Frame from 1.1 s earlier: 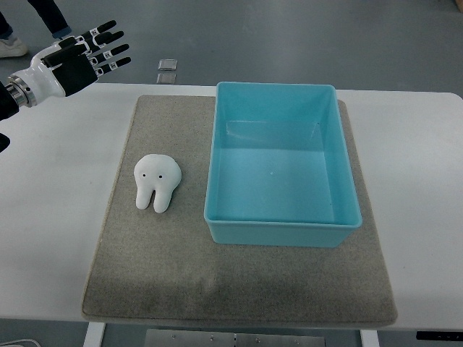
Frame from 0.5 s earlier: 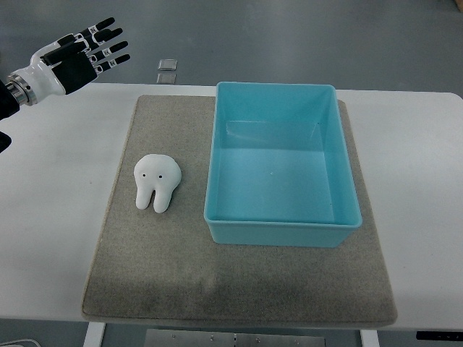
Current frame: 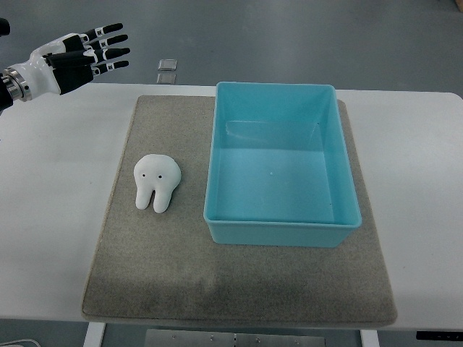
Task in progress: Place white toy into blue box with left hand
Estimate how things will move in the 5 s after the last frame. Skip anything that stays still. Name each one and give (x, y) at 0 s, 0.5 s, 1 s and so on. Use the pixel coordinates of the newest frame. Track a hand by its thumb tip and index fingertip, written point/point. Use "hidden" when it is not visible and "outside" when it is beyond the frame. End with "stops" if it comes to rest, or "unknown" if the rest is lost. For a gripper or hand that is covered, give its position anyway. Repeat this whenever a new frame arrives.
white tooth-shaped plush toy: (156, 180) (156, 180) (156, 180) (156, 180) (156, 180) (156, 180) (156, 180) (156, 180) (156, 181) (152, 168) (150, 120)
black and white robot hand: (129, 51)/(122, 26) (123, 97)/(137, 48) (126, 133)/(151, 77) (132, 157)/(164, 104) (138, 174)/(174, 123) (144, 182)/(179, 133) (150, 189)/(184, 142) (154, 192)/(184, 154) (155, 191)/(176, 169) (156, 176)/(170, 158) (154, 128)/(168, 109)

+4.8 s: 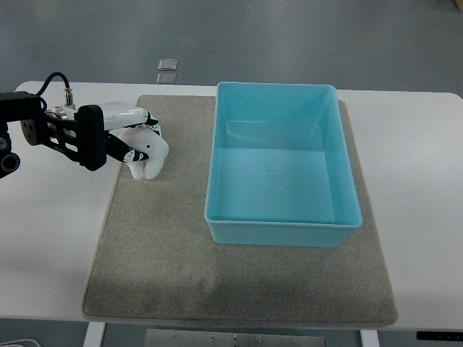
white tooth-shaped plush toy: (144, 150) (159, 81) (239, 101) (257, 128) (263, 145) (275, 144) (269, 149) (259, 153) stops
black and white robot hand: (148, 157)/(161, 139) (162, 89)/(178, 68) (241, 109)/(258, 88) (260, 136)/(276, 117) (264, 149)/(281, 126) (268, 134)/(293, 84) (239, 83)/(254, 30) (173, 37)/(168, 3) (131, 30)/(123, 22) (116, 24)/(109, 23) (117, 26)/(110, 25)

